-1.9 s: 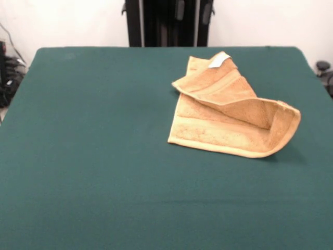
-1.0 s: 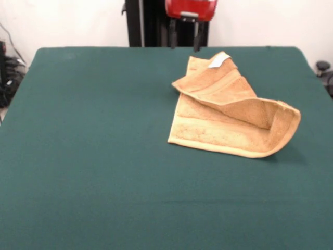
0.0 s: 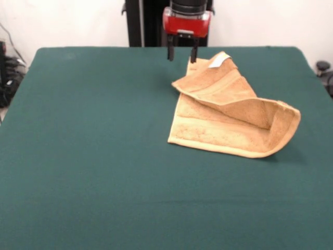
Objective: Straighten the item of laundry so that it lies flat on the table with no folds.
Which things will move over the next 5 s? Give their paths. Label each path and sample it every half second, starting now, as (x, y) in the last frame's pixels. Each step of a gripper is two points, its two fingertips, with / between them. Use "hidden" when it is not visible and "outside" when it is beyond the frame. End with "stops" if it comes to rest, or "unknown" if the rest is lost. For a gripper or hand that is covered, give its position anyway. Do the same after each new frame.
gripper: (194, 65)/(178, 63) (196, 68)/(180, 66) (195, 69)/(178, 67) (195, 74)/(179, 72) (194, 84)/(177, 82) (191, 92)/(174, 89) (191, 92)/(174, 90) (189, 91)/(172, 88) (180, 87)/(163, 84) (183, 87)/(166, 85) (192, 89)/(175, 87)

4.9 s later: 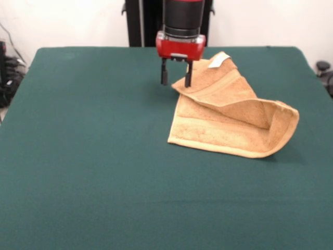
gripper: (185, 87)/(167, 85) (194, 89)/(176, 87) (195, 91)/(178, 89) (196, 93)/(179, 92) (194, 88)/(178, 86) (194, 77)/(183, 77) (190, 76)/(190, 76) (191, 76)/(191, 76) (198, 77)/(183, 76) stops

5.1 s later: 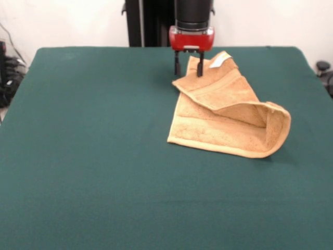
orange towel: (226, 111) (224, 111) (224, 111) (224, 111) (224, 111) (223, 111) (222, 111) (221, 111) (220, 111) (216, 110) (205, 108)
gripper: (199, 77)/(183, 76) (199, 80)/(184, 79) (200, 80)/(191, 80) (196, 80)/(196, 80) (196, 80)/(196, 80) (192, 74)/(192, 74) (187, 70)/(187, 70) (186, 70)/(185, 70) (184, 70)/(184, 70) (183, 70)/(182, 70) (166, 69)/(165, 69)

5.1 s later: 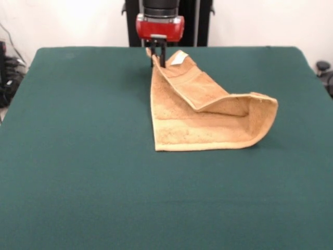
orange towel: (202, 108) (196, 106) (194, 105) (189, 104) stops
gripper: (162, 69)/(162, 69) (157, 70)/(157, 70) (155, 74)/(155, 74) (147, 76)/(147, 76) (142, 82)/(142, 82) (142, 82)/(142, 82) (142, 82)/(142, 82) (144, 83)/(137, 83) (148, 83)/(133, 83) (147, 82)/(131, 83) (143, 79)/(127, 79)

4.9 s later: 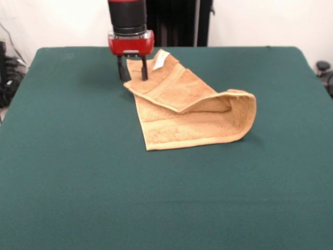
gripper: (144, 80)/(128, 80) (136, 77)/(120, 77) (134, 81)/(117, 80) (134, 87)/(117, 86) (133, 90)/(116, 90) (138, 92)/(121, 92) (137, 92)/(121, 92) (127, 92)/(127, 92) (125, 91)/(125, 91) (125, 88)/(125, 88) (119, 84)/(118, 84)

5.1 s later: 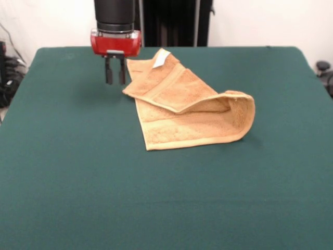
gripper: (119, 84)/(118, 84) (127, 86)/(109, 86) (131, 87)/(113, 86) (140, 87)/(122, 87) (148, 88)/(129, 88) (155, 91)/(137, 92) (158, 92)/(141, 93) (160, 94)/(143, 95) (160, 96)/(143, 97) (149, 97)/(149, 97) (149, 96)/(149, 96)

